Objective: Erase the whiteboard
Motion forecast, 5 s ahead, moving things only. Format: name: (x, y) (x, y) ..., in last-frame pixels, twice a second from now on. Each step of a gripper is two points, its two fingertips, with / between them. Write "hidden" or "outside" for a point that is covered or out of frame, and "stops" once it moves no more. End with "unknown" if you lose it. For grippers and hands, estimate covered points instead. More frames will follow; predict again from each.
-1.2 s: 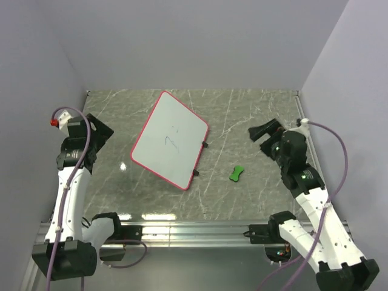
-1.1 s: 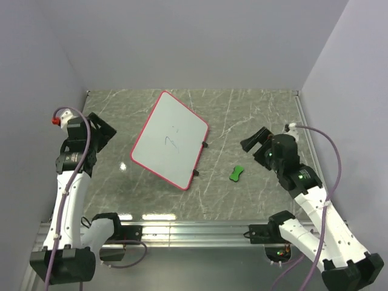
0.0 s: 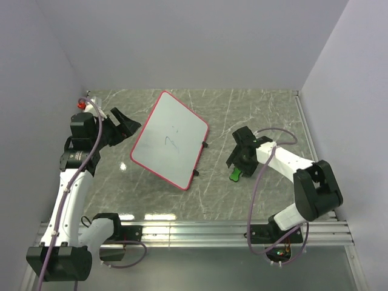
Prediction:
green bone-shaped eraser: (236, 173) (236, 173) (236, 173) (236, 173) (236, 173) (232, 165) (192, 150) (159, 141) (176, 149) (173, 142) (165, 133)
robot's left gripper: (125, 132)/(139, 123) (128, 131)/(142, 123) (132, 129)/(145, 121) (133, 129)/(145, 121) (133, 129)/(146, 122) (132, 131)/(146, 124) (140, 131)/(147, 127) (143, 131)/(146, 129) (145, 131)/(146, 130) stops
robot's right gripper: (230, 167)/(242, 174) (232, 168)/(239, 172) (233, 168)/(241, 171) (233, 164)/(241, 168) (233, 170)/(242, 174) (234, 170)/(238, 172) (185, 127)/(189, 130) (153, 136)/(157, 138) (179, 154)/(183, 156) (165, 134)/(169, 136) (167, 138)/(172, 140)

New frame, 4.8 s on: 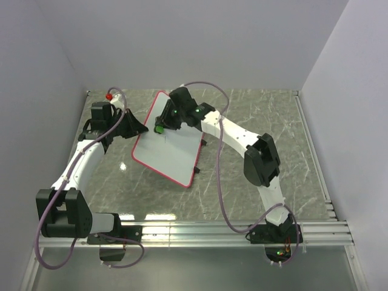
green bone-shaped eraser: (159, 126) (173, 144) (167, 133) (177, 141) (177, 119) (182, 132) (167, 118) (204, 145) (225, 157) (229, 159) (229, 159)
robot's left gripper: (147, 129)/(148, 129) (147, 129)/(147, 128) (147, 128)/(147, 128) (146, 128)/(147, 128) (148, 126)/(148, 125) (148, 126)/(148, 126) (148, 126)/(148, 126) (150, 135)/(155, 134) (140, 136)/(155, 133) (119, 128)/(137, 123) (106, 145)/(125, 137)
robot's right gripper: (157, 125)/(162, 127) (174, 148)/(178, 150) (157, 124)/(162, 126) (178, 146)/(182, 148) (174, 115)/(177, 117) (181, 133)/(184, 135) (162, 115)/(166, 117) (204, 144)/(208, 146) (224, 153)/(241, 162) (237, 127)/(255, 136) (263, 137)/(281, 143)

